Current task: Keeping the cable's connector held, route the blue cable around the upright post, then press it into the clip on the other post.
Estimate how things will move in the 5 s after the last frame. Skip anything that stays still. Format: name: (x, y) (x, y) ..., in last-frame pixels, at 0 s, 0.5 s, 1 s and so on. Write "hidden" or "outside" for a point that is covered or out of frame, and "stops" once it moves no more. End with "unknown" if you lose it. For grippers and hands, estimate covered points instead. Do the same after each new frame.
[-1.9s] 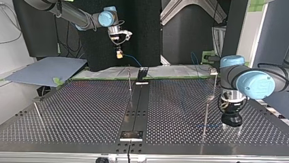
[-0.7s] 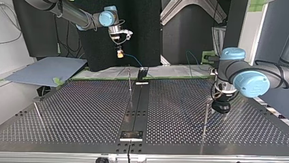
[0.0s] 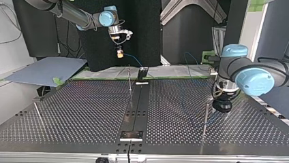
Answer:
robot's left gripper: (221, 114) (219, 111) (218, 108) (225, 106) (221, 103) (215, 101) (214, 102) (214, 102) (208, 105) (189, 105) (176, 102)

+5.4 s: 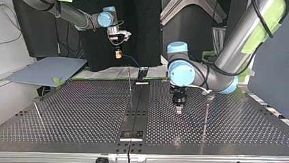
robot's left gripper: (180, 108) (184, 112) (181, 107) (182, 105) (180, 96) (179, 90) (176, 85) (171, 83) (164, 81) (157, 79) (149, 75)

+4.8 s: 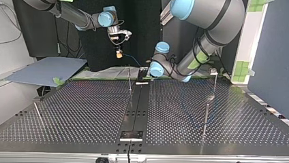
robot's left gripper: (152, 77) (145, 71) (138, 66) (136, 64) (134, 63) (130, 63) (131, 63) (132, 68) (137, 70) (138, 74) (137, 74)
robot's right gripper: (120, 54) (120, 54) (120, 54) (120, 55) (121, 55) (121, 55) (121, 55) (120, 56) (117, 60) (114, 63) (110, 66)

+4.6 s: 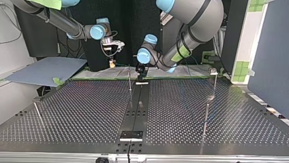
blue cable: (181, 88) (179, 89) (177, 88) (175, 88) (174, 88) stops
robot's left gripper: (138, 74) (137, 74) (138, 75) (136, 75) (135, 76) (136, 80) (140, 83) (141, 85) (141, 83) (141, 82) (139, 76)
robot's right gripper: (113, 64) (109, 66) (105, 69) (100, 69) (99, 70) (96, 73) (95, 77) stops

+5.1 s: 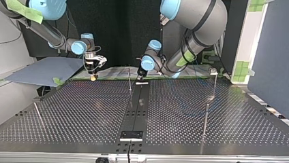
robot's left gripper: (139, 76) (138, 73) (137, 68) (134, 67) (132, 66) (132, 65) (138, 64) (146, 58) (152, 51) (156, 49) (156, 50)

